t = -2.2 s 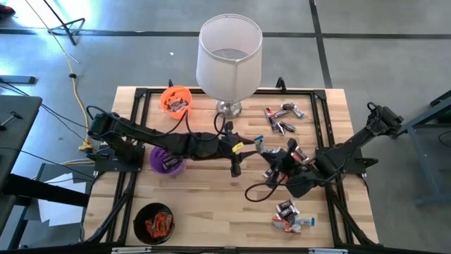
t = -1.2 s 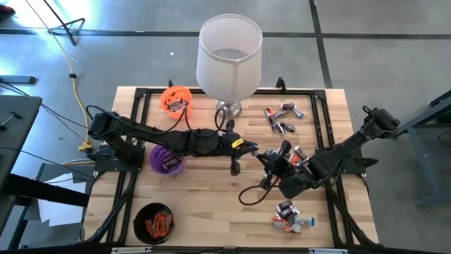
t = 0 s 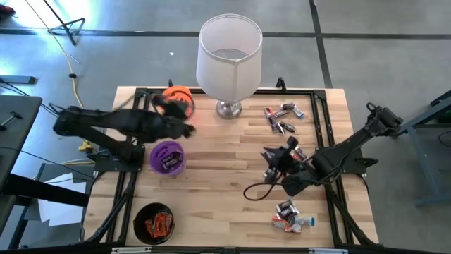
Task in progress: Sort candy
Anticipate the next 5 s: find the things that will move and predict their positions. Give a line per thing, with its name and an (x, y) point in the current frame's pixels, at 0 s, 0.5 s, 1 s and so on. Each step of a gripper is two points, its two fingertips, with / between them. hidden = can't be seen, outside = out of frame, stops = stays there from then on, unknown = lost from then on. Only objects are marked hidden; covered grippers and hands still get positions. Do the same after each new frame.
robot's left gripper: (187, 103)/(187, 103) (160, 89)/(160, 89) (174, 85)/(175, 85) (175, 90)/(179, 93) (208, 141)/(208, 145) (214, 155)/(215, 160) (216, 160)/(217, 166) (216, 158)/(217, 163) (216, 153)/(217, 159) stops
robot's right gripper: (261, 153)/(264, 149) (269, 151)/(271, 147) (269, 152)/(272, 148) (270, 153)/(273, 150) (278, 169)/(280, 166) (298, 150)/(301, 147) (297, 139)/(300, 135) (289, 129)/(294, 124) (287, 129)/(293, 124) (287, 135)/(292, 129) (289, 133)/(289, 133)

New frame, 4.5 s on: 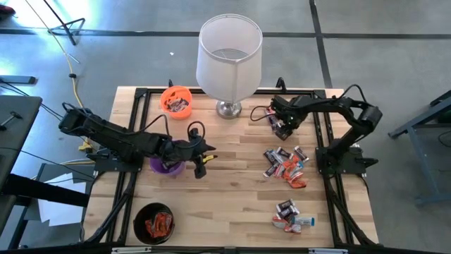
dark brown candy bar: hidden hidden hidden (271, 121) (258, 137) (247, 149) (244, 149) (242, 150) stops
robot's left gripper: (216, 150)/(217, 156) (215, 150)/(217, 156) (216, 152)/(217, 158) (222, 153)/(223, 160) (235, 148)/(237, 154) (239, 143)/(240, 149) (239, 147)/(241, 153) stops
robot's right gripper: (287, 135)/(292, 130) (289, 133)/(289, 133) (291, 134)/(291, 134) (265, 153)/(265, 153) (253, 154)/(253, 154) (243, 156)/(243, 156) (239, 154)/(239, 154) (241, 150)/(241, 150) (240, 148)/(240, 148) (237, 151)/(237, 151) (236, 152)/(236, 152)

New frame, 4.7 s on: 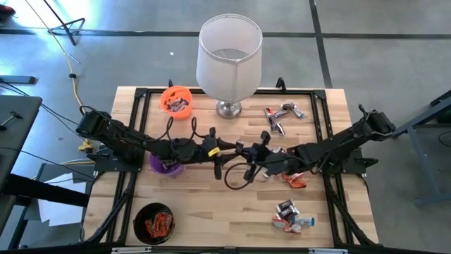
dark brown candy bar: (240, 147) (239, 147) (238, 147) (226, 153) (195, 167) (174, 155) (172, 157) (171, 159) hidden hidden hidden
robot's left gripper: (239, 147)/(241, 153) (240, 148)/(241, 153) (240, 152)/(240, 152) (234, 146)/(234, 146) (195, 171)/(195, 171) (169, 151)/(170, 151) (163, 152)/(164, 153) (164, 152)/(168, 156) (199, 157)/(200, 163) stops
robot's right gripper: (236, 151)/(236, 151) (236, 153)/(236, 153) (236, 155)/(237, 151) (241, 167)/(244, 159) (256, 167)/(260, 160) (258, 142)/(263, 137) (258, 142)/(263, 136) (265, 151)/(270, 145) (292, 151)/(298, 145) (303, 154)/(309, 149) (299, 154)/(305, 150)

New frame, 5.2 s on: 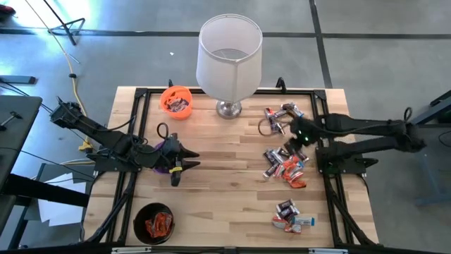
silver and brown candy bar: (280, 128) hidden hidden hidden hidden (240, 144) (233, 148) (232, 148) (229, 147) stops
robot's left gripper: (199, 156)/(200, 162) (199, 156)/(200, 163) (197, 156)/(198, 163) (196, 156)/(197, 163) (197, 154)/(199, 160) (219, 159)/(220, 167) (225, 151)/(226, 158) (226, 144)/(227, 151) (227, 146)/(228, 153) (228, 143)/(229, 150) (228, 147)/(229, 147)
robot's right gripper: (289, 145)/(294, 141) (278, 132)/(283, 129) (277, 132)/(282, 129) (280, 132)/(281, 132) (268, 136)/(268, 136) (243, 149)/(243, 149) (231, 154)/(231, 154) (234, 152)/(234, 152) (231, 150)/(231, 150) (228, 152)/(228, 152) (227, 153)/(229, 150)

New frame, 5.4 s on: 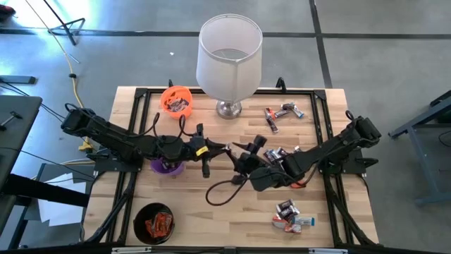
silver and brown candy bar: (228, 147) (204, 119) hidden (170, 150) (171, 155) (172, 159) hidden hidden (170, 163) stops
robot's left gripper: (228, 147)/(228, 147) (203, 116)/(203, 116) (175, 134)/(175, 134) (169, 145)/(169, 145) (162, 146)/(162, 146) (162, 160)/(164, 162) (172, 154)/(174, 157) (192, 140)/(193, 144) (198, 140)/(198, 144) (197, 133)/(198, 137) (197, 127)/(197, 131)
robot's right gripper: (228, 152)/(233, 143) (236, 163)/(241, 153) (256, 158)/(262, 150) (277, 132)/(285, 127) (283, 109)/(291, 104) (282, 101)/(290, 96) (283, 128)/(290, 121) (283, 144)/(290, 137) (276, 152)/(281, 145) (270, 132)/(277, 126) (271, 127)/(278, 123)

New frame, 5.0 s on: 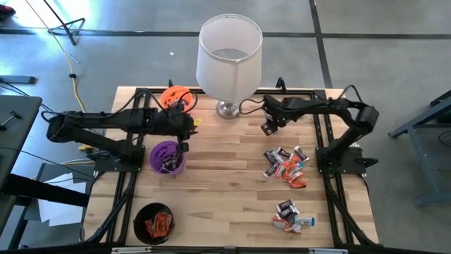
brown candy bar: hidden hidden (266, 129) (248, 137) (236, 142) (234, 142) (233, 142) (232, 142) (230, 132) (202, 139) (173, 150)
robot's left gripper: (197, 127)/(197, 131) (197, 127)/(197, 131) (203, 137)/(204, 142) (223, 136)/(223, 141) (231, 138)/(232, 143) (233, 142)/(232, 147) (233, 139)/(233, 144) (233, 141)/(233, 142) (231, 133)/(231, 133) (196, 127)/(196, 127) (167, 148)/(167, 148)
robot's right gripper: (271, 127)/(278, 123) (272, 130)/(276, 127) (270, 138)/(271, 138) (242, 149)/(242, 149) (238, 147)/(238, 147) (235, 146)/(235, 146) (232, 147)/(232, 147) (231, 148)/(232, 144) (231, 148)/(233, 139) (255, 148)/(259, 141) (269, 151)/(275, 144)

